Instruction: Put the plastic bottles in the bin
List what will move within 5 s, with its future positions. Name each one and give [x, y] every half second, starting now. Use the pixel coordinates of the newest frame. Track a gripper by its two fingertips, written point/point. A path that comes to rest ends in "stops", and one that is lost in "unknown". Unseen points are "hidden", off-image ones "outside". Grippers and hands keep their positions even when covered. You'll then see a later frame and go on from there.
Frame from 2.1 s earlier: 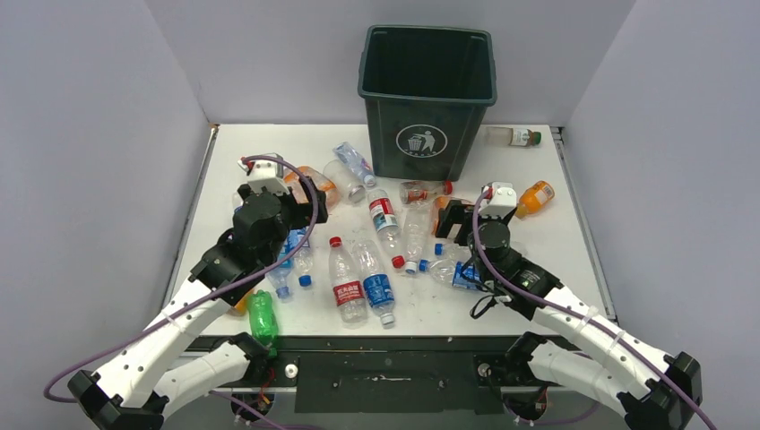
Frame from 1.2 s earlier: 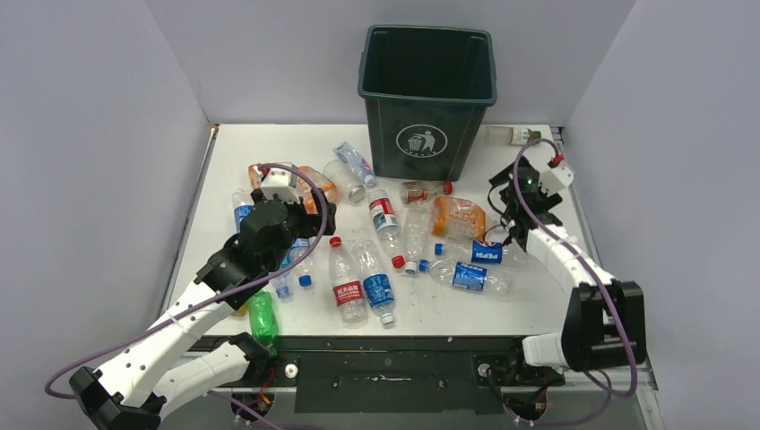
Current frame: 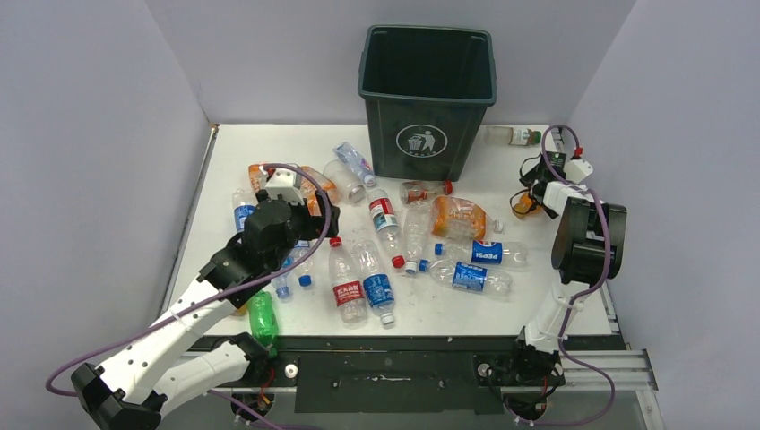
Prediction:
small orange juice bottle: [533, 201] [525, 192] [505, 190] [471, 206] [446, 210] [446, 209] [443, 208] [405, 200] [383, 263] [379, 260] [383, 272]
robot's left gripper: [299, 207]/[338, 208] [296, 206]/[334, 207] [302, 205]/[335, 204] [390, 215]/[408, 226] [415, 212]/[433, 226] [429, 222]/[440, 237] [434, 226]/[438, 234] [386, 206]/[394, 221] [363, 255]/[358, 271] [364, 249]/[358, 264] [373, 267]/[365, 283]
robot's right gripper: [532, 186]/[553, 209] [529, 194]/[542, 210] [497, 184]/[507, 196] [465, 191]/[467, 194] [449, 195]/[448, 195] [453, 195]/[452, 194] [450, 198]/[449, 197] [453, 192]/[476, 182] [423, 239]/[449, 213] [409, 275]/[423, 243] [376, 301]/[387, 263]

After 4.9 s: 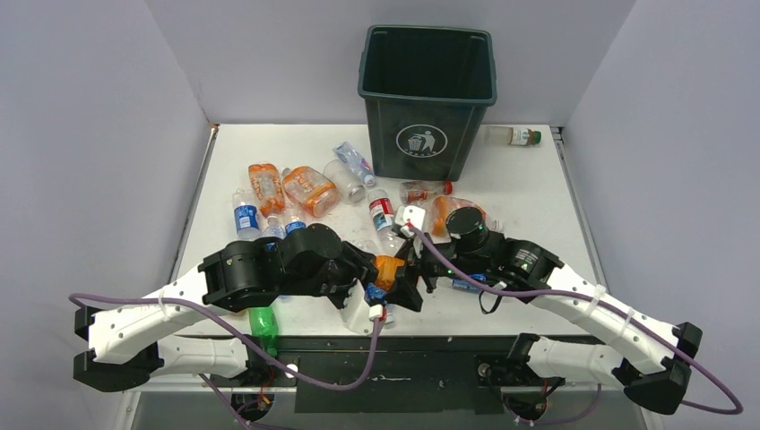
small orange juice bottle: [382, 271] [385, 274] [405, 238] [453, 184] [496, 47] [438, 76] hidden hidden hidden hidden hidden
robot's left gripper: [373, 261]/[366, 277] [372, 265]/[364, 281] [369, 231]/[368, 277] [377, 224]/[399, 270] [328, 211]/[364, 243] [331, 212]/[367, 242] [312, 203]/[352, 225] [316, 204]/[356, 226] [323, 205]/[361, 229] [311, 200]/[350, 221] [310, 199]/[349, 218]
robot's right gripper: [382, 297]/[392, 260] [375, 294]/[382, 267] [387, 264]/[403, 239] [425, 192]/[450, 180] [479, 37]/[508, 49] [435, 27]/[472, 37] [529, 36]/[562, 61] [541, 131]/[554, 159] [543, 126]/[547, 153] [538, 122]/[540, 147] [538, 117]/[539, 143]

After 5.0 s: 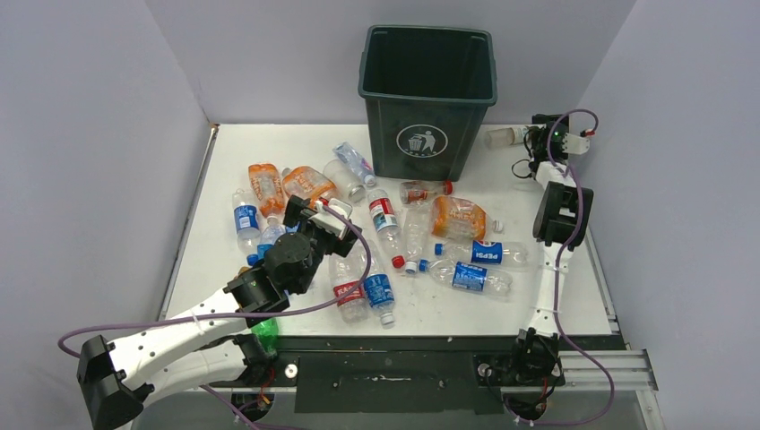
green-capped bottle: [513, 137] [512, 136] [510, 135] [511, 141] [537, 109] [532, 125] [454, 182] [421, 225] [405, 229] [394, 226] [372, 228]
robot's left gripper: [311, 199]/[349, 218] [314, 200]/[352, 219] [314, 200]/[352, 220] [313, 200]/[352, 220] [305, 199]/[346, 216] [299, 198]/[341, 216] [368, 211]/[391, 249] [398, 224]/[409, 262] [412, 239]/[416, 269] [395, 228]/[401, 244] [369, 222]/[380, 241]
robot's right gripper: [538, 117]/[539, 143] [522, 120]/[527, 145] [510, 122]/[516, 144] [512, 133]/[515, 148] [540, 100]/[546, 116] [546, 117]/[558, 129] [445, 196]/[451, 184] [412, 243]/[413, 223] [404, 244]/[407, 222] [407, 237]/[423, 200] [393, 200]/[421, 172]

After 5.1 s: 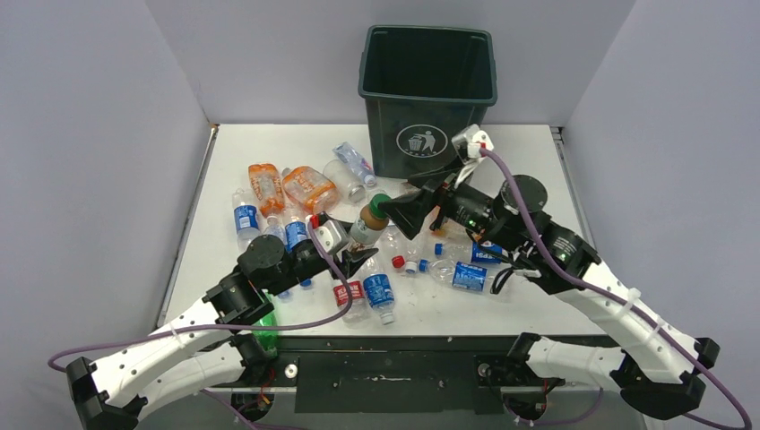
green-capped bottle: [366, 228] [375, 220] [392, 205] [436, 140] [486, 51] [483, 23] [460, 32] hidden hidden hidden hidden
robot's left gripper: [366, 227]/[377, 246] [365, 229]/[377, 248] [361, 222]/[384, 261] [335, 210]/[365, 246] [314, 202]/[350, 231] [304, 200]/[343, 226] [305, 199]/[344, 225] [305, 201]/[344, 224] [311, 201]/[349, 226] [326, 206]/[361, 233] [328, 207]/[362, 235]
robot's right gripper: [380, 203]/[408, 178] [367, 207]/[382, 194] [373, 208]/[385, 198] [490, 103]/[511, 101] [513, 1]/[532, 10] [501, 6]/[515, 15] [449, 25]/[479, 41] [448, 79]/[483, 92] [465, 207]/[500, 217] [423, 263]/[459, 257] [428, 274]/[462, 264]

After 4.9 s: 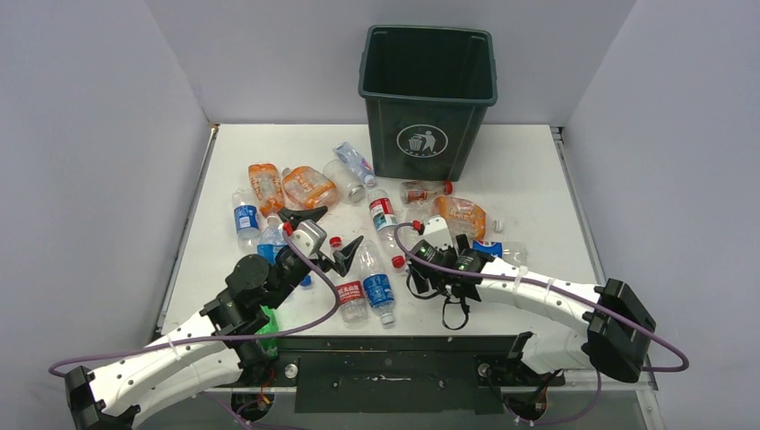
clear unlabelled bottle with blue-white cap: [414, 238] [414, 238] [414, 238] [414, 227] [413, 220] [407, 242] [400, 265] [394, 250] [388, 234] [381, 217] [382, 222]
robot's left gripper: [328, 207]/[362, 235] [330, 207]/[364, 235] [331, 208]/[365, 236] [331, 208]/[365, 236] [329, 207]/[363, 235] [342, 215]/[367, 253] [373, 227]/[375, 260] [379, 239]/[378, 250] [376, 239]/[382, 256] [379, 239]/[386, 251] [382, 246]/[388, 259]
robot's right gripper: [427, 278]/[461, 267] [410, 257]/[444, 253] [403, 241]/[437, 244] [408, 245]/[428, 247] [412, 225]/[427, 226] [410, 253]/[423, 248] [403, 280]/[413, 272] [398, 285]/[408, 275] [416, 228]/[439, 205] [417, 197]/[443, 177] [383, 195]/[408, 177]

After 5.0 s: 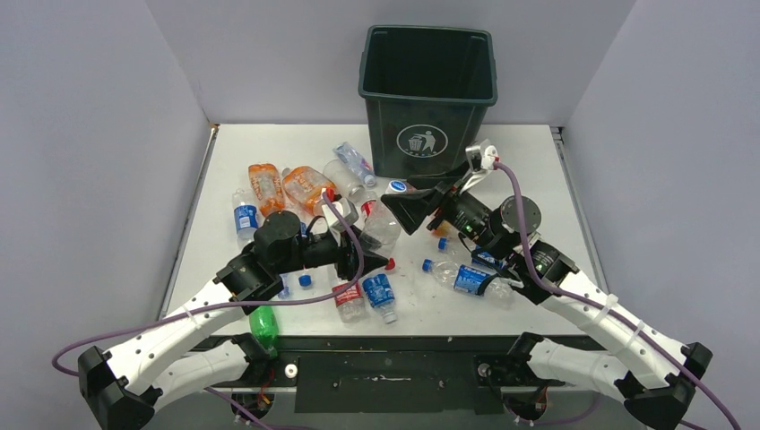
clear unlabelled bottle with blue-white cap: [382, 222] [384, 229] [455, 115] [474, 48] hidden hidden hidden hidden hidden hidden hidden
red-capped bottle with red-white label: [378, 228] [378, 228] [378, 228] [378, 228] [378, 228] [378, 228] [378, 228] [378, 228] [375, 224] [380, 206] [386, 214]
robot's left gripper: [382, 246]/[388, 259] [373, 237]/[389, 271] [336, 215]/[364, 248] [328, 209]/[360, 238] [325, 208]/[357, 237] [316, 205]/[352, 228] [321, 207]/[356, 230] [323, 208]/[357, 232] [323, 208]/[358, 232] [323, 208]/[358, 232] [346, 211]/[371, 248]
robot's right gripper: [383, 195]/[407, 177] [389, 192]/[397, 185] [479, 91]/[495, 87] outside/[516, 3] [453, 17]/[493, 28] [439, 112]/[474, 114] [407, 237]/[433, 236] [383, 254]/[405, 252] [382, 257]/[395, 256] [388, 255]/[398, 254] [407, 246]/[417, 242]

